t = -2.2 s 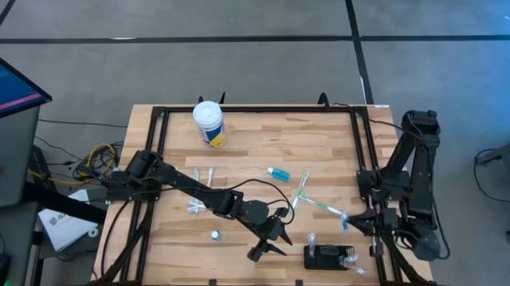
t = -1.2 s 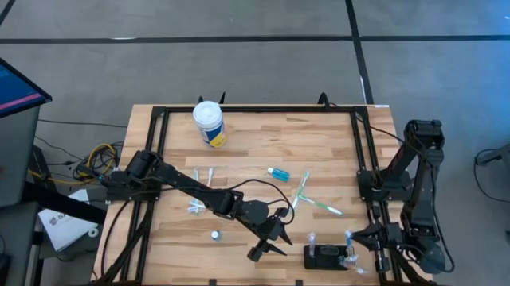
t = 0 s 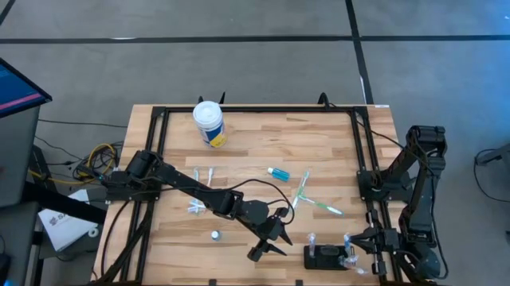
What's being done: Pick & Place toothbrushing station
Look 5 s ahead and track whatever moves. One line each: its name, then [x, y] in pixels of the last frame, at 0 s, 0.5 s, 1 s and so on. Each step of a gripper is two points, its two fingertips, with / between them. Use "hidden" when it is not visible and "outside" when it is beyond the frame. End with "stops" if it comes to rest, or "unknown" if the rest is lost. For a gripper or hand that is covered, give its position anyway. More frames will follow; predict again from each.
robot's left gripper: [291, 246]/[286, 256] [291, 246]/[286, 256] [291, 246]/[286, 256] [291, 246]/[286, 256] [291, 246]/[286, 256] [291, 246]/[286, 255] [291, 246]/[286, 255] [287, 245]/[283, 254] [272, 228]/[270, 237] [230, 188]/[234, 195] [211, 177]/[216, 181]
robot's right gripper: [346, 239]/[346, 239] [346, 242]/[346, 242] [346, 246]/[346, 240] [347, 248]/[346, 240] [347, 239]/[346, 231] [340, 231]/[340, 224] [332, 220]/[333, 212] [322, 205]/[323, 198] [316, 196]/[317, 190] [312, 195]/[314, 188] [311, 194]/[312, 187]

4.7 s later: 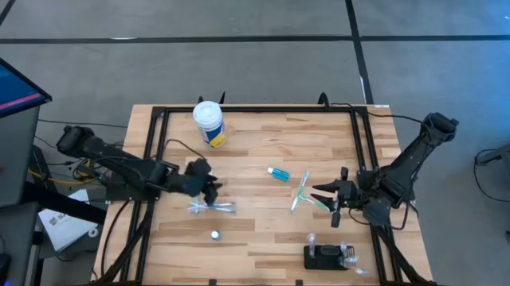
pink toothbrush: [208, 188] [208, 188] [208, 188] [208, 188] [208, 188] [208, 186] [218, 184] [232, 184] [239, 188] [248, 197] [258, 213]
green toothbrush: [196, 191] [196, 191] [196, 191] [196, 191] [196, 191] [190, 185] stops
robot's left gripper: [217, 179]/[222, 184] [209, 175]/[214, 179] [205, 175]/[211, 179] [205, 173]/[211, 177] [206, 173]/[211, 176] [212, 174]/[212, 174] [228, 173]/[229, 173] [242, 172]/[242, 172] [246, 179]/[246, 179] [252, 189]/[252, 190] [267, 216]/[267, 216]

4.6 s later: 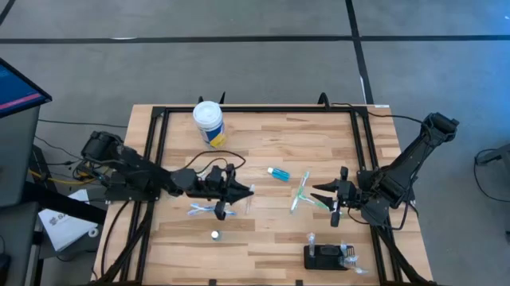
pink toothbrush: [249, 199] [261, 217] [272, 235] [282, 251] [293, 254] [305, 261] [312, 258] [318, 257] [321, 261] [325, 265] [325, 265]
robot's left gripper: [254, 193]/[254, 193] [269, 221]/[269, 221] [279, 242]/[279, 242] [286, 253]/[286, 253] [298, 257]/[298, 257] [309, 263]/[309, 264] [316, 257]/[316, 258] [321, 259]/[320, 260] [327, 267]/[327, 268] stops

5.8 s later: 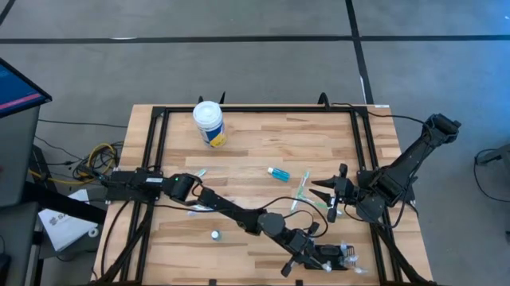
robot's left gripper: [327, 268]/[326, 269] [325, 271]/[324, 273] [327, 268]/[323, 275] [328, 267]/[324, 274] [325, 270]/[321, 276] [320, 277]/[314, 283] [319, 274]/[314, 279] [321, 273]/[315, 278] [321, 272]/[315, 277] [321, 271]/[316, 276] [322, 267]/[316, 272]
robot's right gripper: [310, 189]/[311, 183] [310, 189]/[311, 183] [310, 189]/[311, 183] [310, 189]/[311, 183] [310, 189]/[311, 183] [310, 189]/[311, 183] [310, 204]/[310, 197] [309, 220]/[309, 213] [314, 240]/[311, 233] [316, 241]/[313, 234] [319, 245]/[316, 238]

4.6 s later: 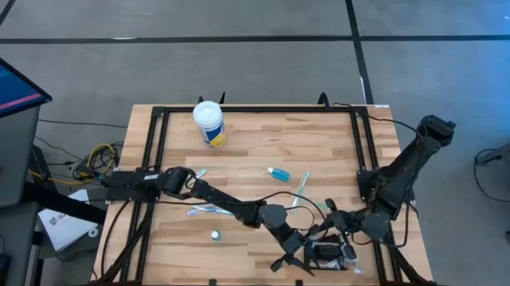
robot's left gripper: [321, 271]/[316, 276] [320, 262]/[315, 268] [318, 269]/[313, 274] [322, 252]/[318, 258] [302, 239]/[299, 245] [263, 214]/[262, 219] [230, 194]/[231, 199] [208, 182]/[210, 186] [199, 170]/[201, 174] [196, 174]/[198, 177] [194, 173]/[197, 176]
robot's right gripper: [316, 241]/[313, 234] [319, 245]/[316, 238] [316, 241]/[314, 234] [315, 237]/[313, 230] [315, 235]/[313, 228] [308, 217]/[307, 211] [303, 206]/[303, 200] [301, 201]/[301, 195] stops

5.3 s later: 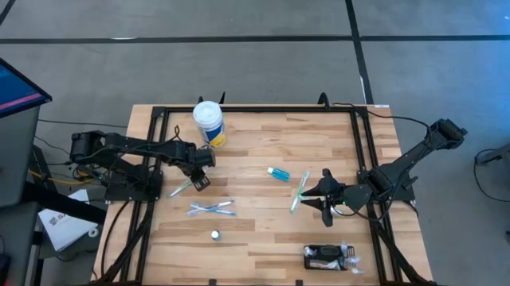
green toothbrush: [188, 183] [190, 182] [191, 181] [192, 178] [194, 180] [205, 180] [223, 183] [238, 191] [249, 208] [261, 224] [269, 234]
robot's left gripper: [195, 172]/[198, 175] [196, 174]/[199, 178] [196, 175]/[199, 178] [199, 172]/[200, 173] [201, 176]/[201, 176] [212, 174]/[212, 174] [231, 178]/[231, 178] [241, 185]/[241, 185] [254, 203]/[254, 203] [265, 223]/[265, 223] [278, 241]/[278, 241]

